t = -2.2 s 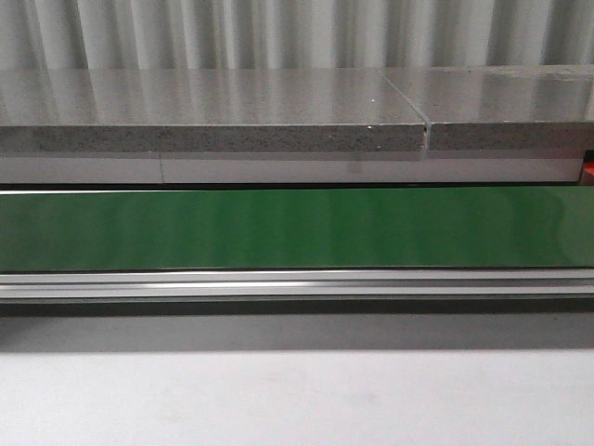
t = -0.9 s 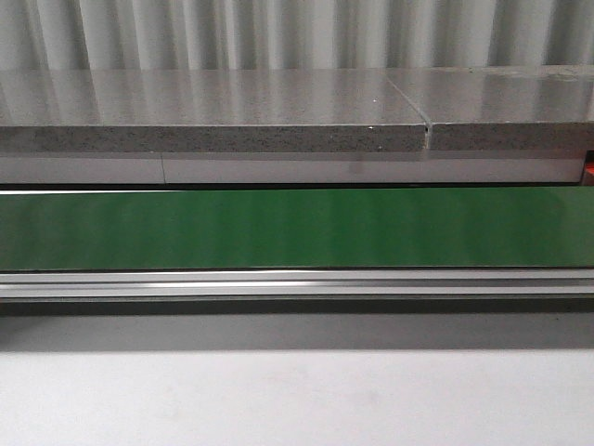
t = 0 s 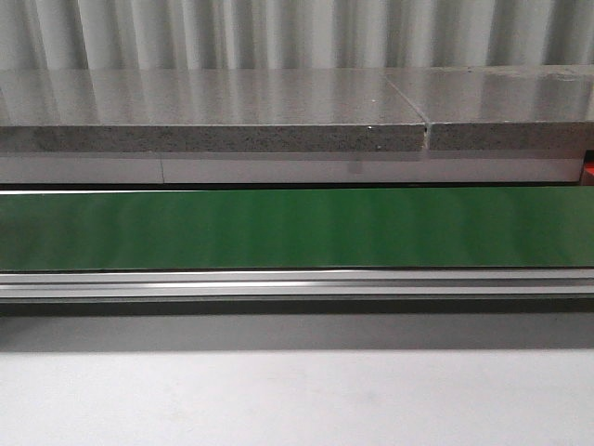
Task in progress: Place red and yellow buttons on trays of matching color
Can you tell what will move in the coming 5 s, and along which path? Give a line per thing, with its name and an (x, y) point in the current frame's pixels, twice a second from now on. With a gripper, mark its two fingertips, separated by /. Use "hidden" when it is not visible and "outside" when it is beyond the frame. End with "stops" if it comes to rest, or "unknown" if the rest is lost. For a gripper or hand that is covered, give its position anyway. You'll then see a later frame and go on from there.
red mushroom push button: hidden hidden hidden hidden (2, 190) (17, 188) (46, 187) (78, 187) (111, 186) (145, 186) (174, 186)

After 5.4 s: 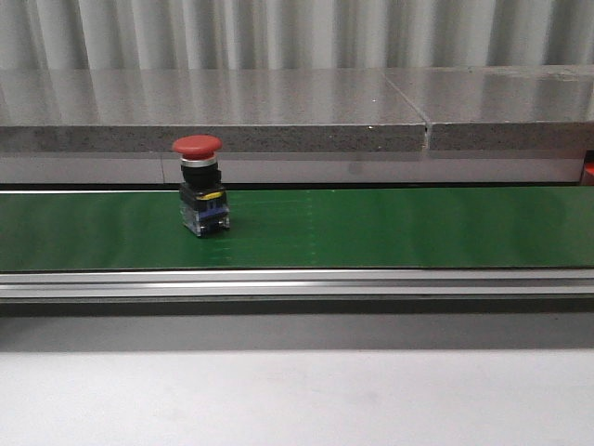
red mushroom push button: (201, 185) (235, 185) (267, 185) (300, 185) (333, 184) (365, 184) (397, 184) (430, 183) (464, 182) (493, 181) (523, 168)
yellow mushroom push button: hidden hidden hidden hidden (22, 192) (41, 192) (73, 191) (105, 191) (139, 190) (173, 190) (207, 190)
black robot gripper: outside outside outside outside outside outside outside outside (515, 83)/(574, 76) (476, 148)/(537, 140) (502, 164)/(536, 156)

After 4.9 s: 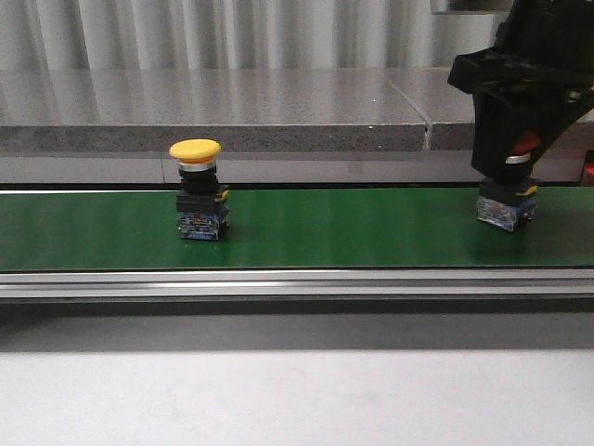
red mushroom push button: (511, 179) (569, 124) hidden hidden hidden hidden hidden hidden hidden hidden hidden
yellow mushroom push button: (200, 190) (235, 190) (271, 189) (309, 189) (344, 188) (379, 188) (410, 188) (448, 187) (486, 187) (524, 186) (563, 186)
black robot gripper: (490, 176)/(524, 167) (549, 117)/(582, 111) outside outside outside outside outside outside outside outside (544, 145)/(592, 141)

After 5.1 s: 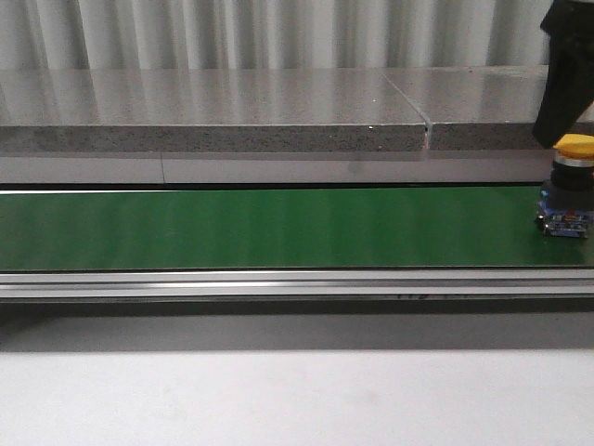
yellow mushroom push button: (571, 186) (589, 186) hidden hidden hidden hidden hidden hidden hidden hidden hidden
black robot gripper: (544, 145)/(592, 141) (568, 178)/(592, 173) outside outside outside outside outside outside outside outside outside

